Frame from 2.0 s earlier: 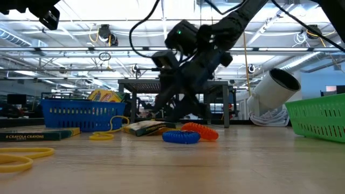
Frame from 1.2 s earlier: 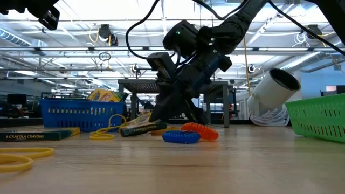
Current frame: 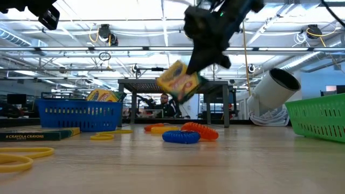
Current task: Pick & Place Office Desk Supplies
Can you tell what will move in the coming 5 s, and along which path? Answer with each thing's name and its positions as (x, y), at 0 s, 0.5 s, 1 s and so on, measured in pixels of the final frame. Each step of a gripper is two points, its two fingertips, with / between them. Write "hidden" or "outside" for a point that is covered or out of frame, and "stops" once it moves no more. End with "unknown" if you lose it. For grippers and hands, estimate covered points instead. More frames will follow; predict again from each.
yellow and green crayon box: (182, 82) (177, 71) (173, 60) (147, 32) (120, 11) (97, 17) (89, 41) (92, 67) (96, 81) (104, 87) (106, 88)
blue plastic basket: (80, 115) (80, 115) (80, 115) (80, 115) (80, 115) (80, 115) (80, 115) (80, 115) (81, 115) (85, 115) (93, 115)
robot's left gripper: outside outside outside (74, 0)/outside outside outside outside stops
robot's right gripper: (185, 68)/(185, 68) (181, 21)/(181, 21) (187, 39)/(187, 39) (158, 16)/(158, 16) outside (101, 11)/(101, 11) (107, 26)/(107, 26) (100, 57)/(100, 57) (106, 69)/(106, 69) (115, 78)/(115, 78) (120, 81)/(120, 81)

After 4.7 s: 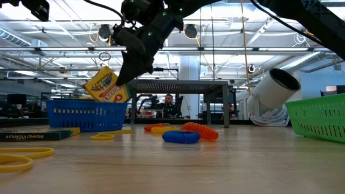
yellow and green crayon box: (107, 89) (106, 87) (109, 92) (106, 99) stops
blue plastic basket: (87, 115) (96, 115) stops
robot's right gripper: (118, 80)/(118, 80) (117, 80)/(117, 80) (115, 79)/(116, 79) (116, 77)/(119, 78) (113, 54)/(116, 56) (113, 23)/(117, 27) outside outside outside (236, 47)/(229, 54) (222, 77)/(213, 81)

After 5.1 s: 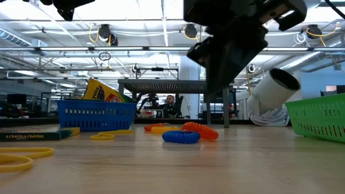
orange spiral keychain: (200, 131) (200, 131) (197, 131) (196, 128) (199, 126) (199, 118) (193, 97) (166, 68) (137, 31) (129, 13) (124, 2)
blue spiral keychain: (181, 137) (181, 137) (178, 137) (180, 132) (186, 127) (185, 129) (182, 136) stops
robot's left gripper: outside outside outside outside outside outside outside outside outside outside (116, 5)/outside
robot's right gripper: (216, 81)/(207, 84) (196, 83)/(189, 87) (197, 123)/(190, 123) (194, 131)/(187, 130) (198, 138)/(197, 138) (202, 132)/(201, 132) (194, 102)/(194, 102) (156, 66)/(156, 66) (126, 23)/(126, 23) outside outside

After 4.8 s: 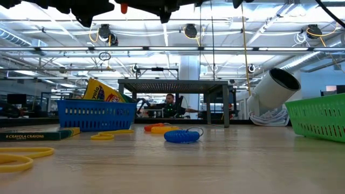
orange spiral keychain: (124, 2) (123, 1) (123, 0) (123, 0) (123, 0) (123, 0) (123, 0) (122, 0) (122, 0) (113, 0) hidden
robot's left gripper: (114, 5)/outside (121, 3)/outside outside outside outside outside outside outside outside outside outside

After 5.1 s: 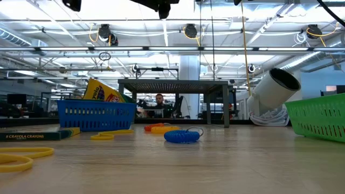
robot's left gripper: outside outside outside outside outside outside outside outside (8, 0)/outside (43, 35)/(18, 19) (6, 64)/outside
robot's right gripper: outside outside outside/(121, 7) (117, 3)/(123, 11) (117, 2)/(123, 11) (117, 1)/(122, 10) (117, 0)/(122, 10) (117, 1)/(122, 10) outside outside outside

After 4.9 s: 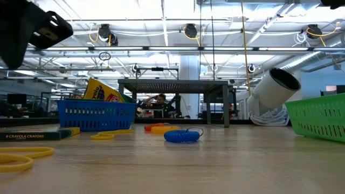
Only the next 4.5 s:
yellow rubber band: (19, 159) (19, 159) (19, 159) (19, 159) (20, 160) (36, 135) (113, 61) (198, 23) (262, 32) (326, 41)
robot's left gripper: (15, 66)/outside (4, 53)/outside outside outside outside (2, 152)/(1, 152) (120, 7)/(119, 7) outside outside outside

